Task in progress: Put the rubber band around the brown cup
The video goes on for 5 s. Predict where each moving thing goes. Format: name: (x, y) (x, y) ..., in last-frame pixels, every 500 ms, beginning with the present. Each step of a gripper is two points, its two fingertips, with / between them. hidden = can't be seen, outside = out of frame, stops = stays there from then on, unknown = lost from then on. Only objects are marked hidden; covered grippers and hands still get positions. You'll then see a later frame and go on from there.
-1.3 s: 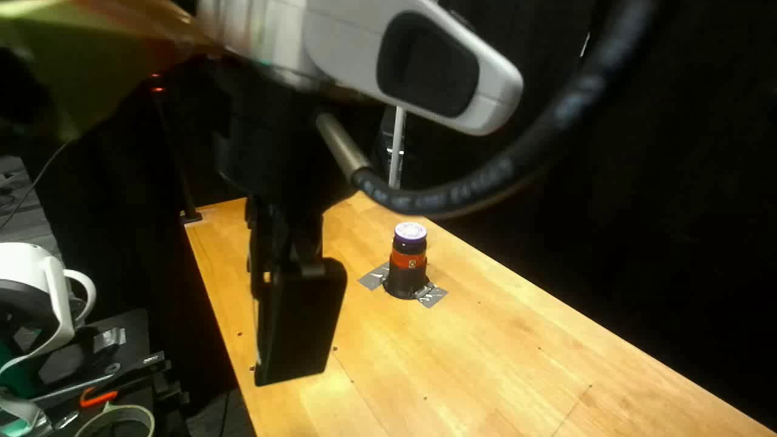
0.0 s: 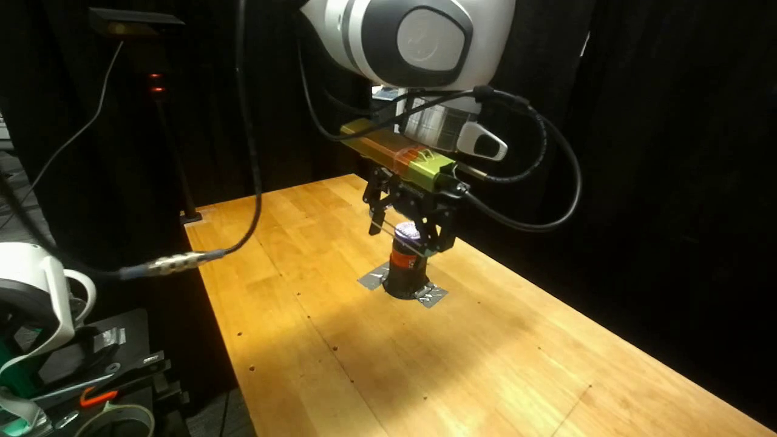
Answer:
thin rubber band: (401, 237) (421, 225) (424, 220) (416, 224) (411, 231) (406, 237) (391, 239) (393, 246) (396, 253) (402, 253) (405, 245)
gripper: (417, 269)/(375, 238) (449, 240)/(411, 219) (444, 232)/(410, 213) (429, 241)/(398, 221) (429, 251)/(397, 231) (423, 254)/(389, 237) (405, 258)/(369, 244) (407, 261)/(368, 252) (404, 270)/(371, 264) (386, 276)/(374, 273) (395, 255)/(390, 253)

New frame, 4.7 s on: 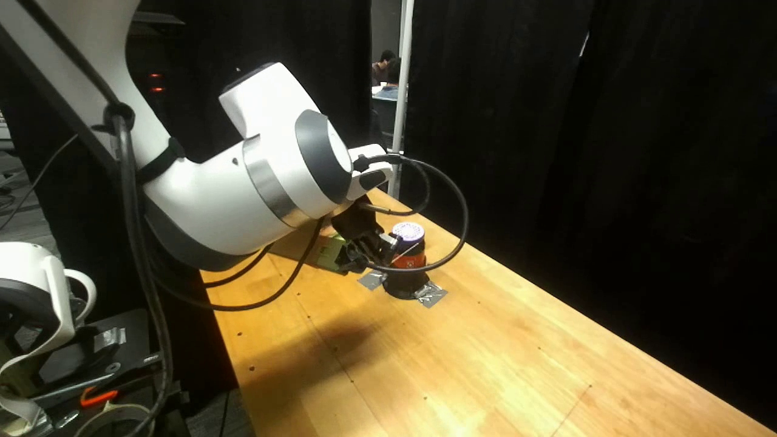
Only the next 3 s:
gripper: (388, 270)/(384, 269) (400, 236)/(395, 235) (409, 245)/(404, 244) (379, 268)/(374, 266) (361, 237)/(357, 236) (369, 282)/(355, 280) (401, 332)/(362, 323)

